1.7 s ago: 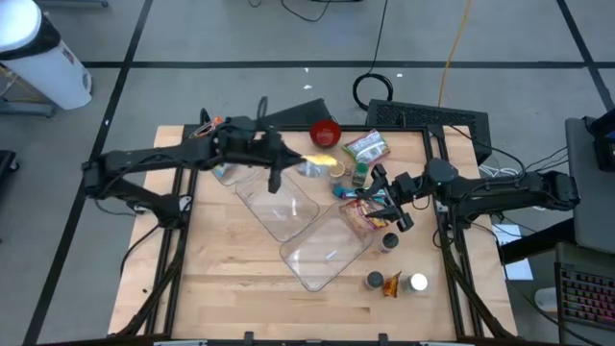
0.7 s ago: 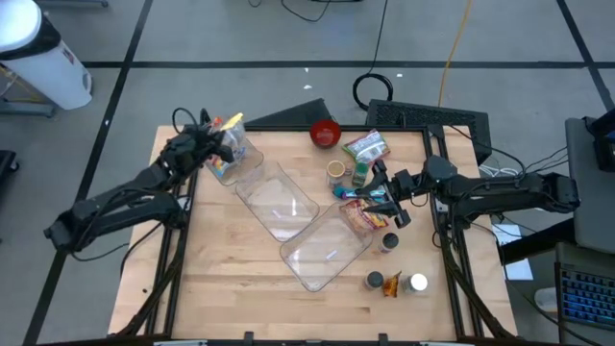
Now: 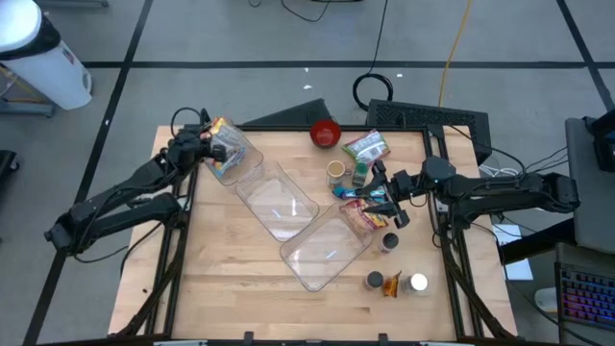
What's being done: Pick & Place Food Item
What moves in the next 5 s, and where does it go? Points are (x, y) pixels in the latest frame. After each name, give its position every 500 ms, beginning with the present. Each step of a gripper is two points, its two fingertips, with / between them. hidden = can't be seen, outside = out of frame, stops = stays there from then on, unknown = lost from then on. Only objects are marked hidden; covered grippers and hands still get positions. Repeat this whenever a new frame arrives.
robot's left gripper: (209, 138)/(210, 138) (208, 137)/(208, 137) (205, 139)/(205, 139) (191, 145)/(192, 145) (191, 141)/(201, 141) (209, 133)/(220, 136) (211, 151)/(214, 152) (206, 149)/(208, 149) (212, 144)/(215, 145) (218, 142)/(220, 142) (235, 138)/(240, 141)
robot's right gripper: (362, 208)/(356, 194) (362, 208)/(356, 193) (361, 206)/(356, 192) (361, 206)/(356, 192) (361, 206)/(356, 192) (361, 206)/(356, 192) (361, 206)/(356, 192) (361, 206)/(356, 192) (361, 206)/(356, 192) (356, 196)/(354, 183) (362, 154)/(367, 144)

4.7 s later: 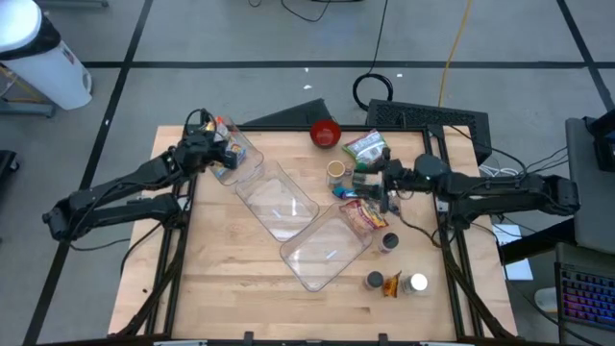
green and pink snack bag: (366, 148) (366, 148) (366, 148) (366, 148) (368, 148) (369, 149) (376, 143) (378, 145) (375, 173) stops
robot's left gripper: (227, 141)/(229, 142) (235, 139)/(244, 143) (238, 142)/(249, 148) (238, 142)/(249, 148) (238, 142)/(249, 148) (238, 142)/(249, 148) (238, 142)/(249, 148) (243, 137)/(254, 142) (268, 140)/(274, 151) (275, 147)/(281, 158) (275, 147)/(281, 158)
robot's right gripper: (353, 181)/(354, 169) (370, 142)/(377, 133) (368, 157)/(374, 149) (369, 158)/(375, 150) (375, 152)/(377, 149) (376, 150)/(376, 150) (383, 134)/(383, 134) (384, 134)/(384, 133) (375, 145)/(375, 144) (373, 178)/(377, 166) (372, 176)/(375, 166)

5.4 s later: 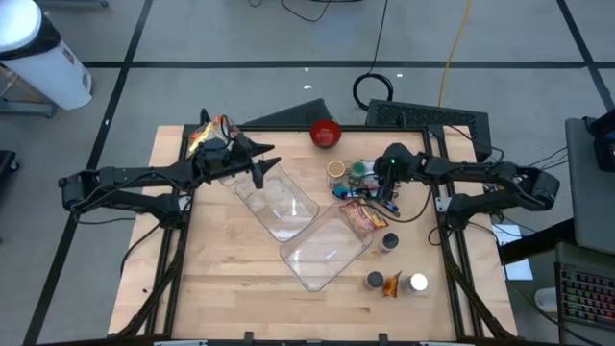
green and pink snack bag: (372, 176) (376, 166) (380, 157) (369, 167) (355, 182) (340, 197) (340, 197) (332, 190) (293, 164) (253, 149) (233, 146)
robot's left gripper: (275, 147)/(281, 158) (275, 147)/(281, 158) (275, 146)/(281, 157) (276, 136)/(280, 148) (313, 170)/(310, 187) (323, 175)/(320, 192) (322, 185)/(321, 191) (316, 178)/(316, 179) (279, 145)/(279, 145) (226, 133)/(226, 133) (218, 145)/(218, 145)
robot's right gripper: (374, 176)/(376, 170) (381, 164)/(381, 164) (386, 149)/(386, 149) (364, 169)/(364, 169) (348, 186)/(348, 186) (347, 189)/(347, 189) (347, 189)/(347, 189) (346, 186)/(346, 184) (346, 189)/(345, 176) stops

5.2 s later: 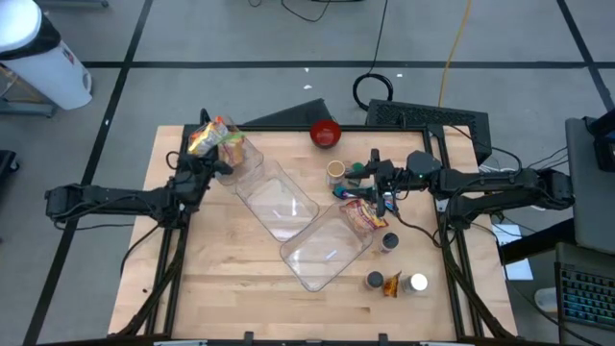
robot's left gripper: (217, 145)/(217, 145) (206, 145)/(207, 145) (202, 145)/(208, 144) (208, 138)/(218, 139) (237, 138)/(245, 146) (249, 139)/(258, 147) stops
robot's right gripper: (346, 189)/(345, 177) (346, 189)/(345, 177) (346, 189)/(345, 178) (346, 189)/(345, 178) (357, 190)/(359, 178) (369, 207)/(371, 196) (372, 217)/(374, 209) (375, 217)/(376, 210) (379, 215)/(379, 212) (378, 211)/(378, 211) (377, 199)/(377, 199)

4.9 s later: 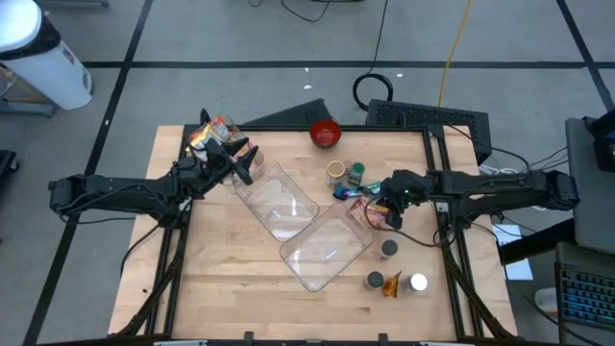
red and yellow snack bag: (370, 211) (373, 207) (375, 202) (373, 202) (370, 203) (366, 205) (366, 205) (365, 198) (362, 191) (358, 186) (354, 187)
robot's left gripper: (250, 139)/(258, 147) (250, 139)/(258, 147) (250, 139)/(259, 147) (250, 139)/(259, 147) (250, 139)/(259, 147) (250, 139)/(259, 147) (250, 139)/(259, 147) (250, 139)/(259, 147) (250, 139)/(259, 147) (286, 141)/(293, 155) (343, 167)/(345, 188)
robot's right gripper: (377, 202)/(377, 202) (376, 190)/(376, 189) (395, 194)/(401, 190) (393, 200)/(401, 196) (385, 193)/(391, 191) (379, 192)/(383, 191) (381, 192)/(382, 192) (374, 181)/(374, 181) (372, 178)/(372, 178) (369, 178)/(369, 178) (364, 181)/(364, 181)

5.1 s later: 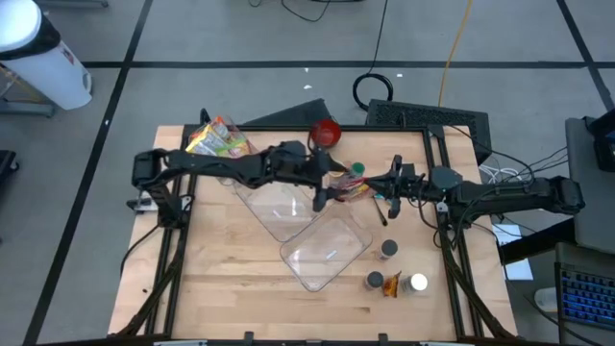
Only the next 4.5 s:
red and yellow snack bag: (353, 187) (350, 188) (348, 189) (348, 189) (347, 187) (335, 176) (296, 161) (251, 144) (239, 157) (237, 160)
robot's left gripper: (347, 170)/(349, 191) (355, 174)/(356, 192) (354, 176)/(355, 191) (354, 182)/(354, 186) (353, 181)/(353, 181) (342, 169)/(342, 170) (295, 144)/(295, 145) (251, 135)/(252, 135) (240, 147)/(240, 147) (238, 153)/(238, 153)

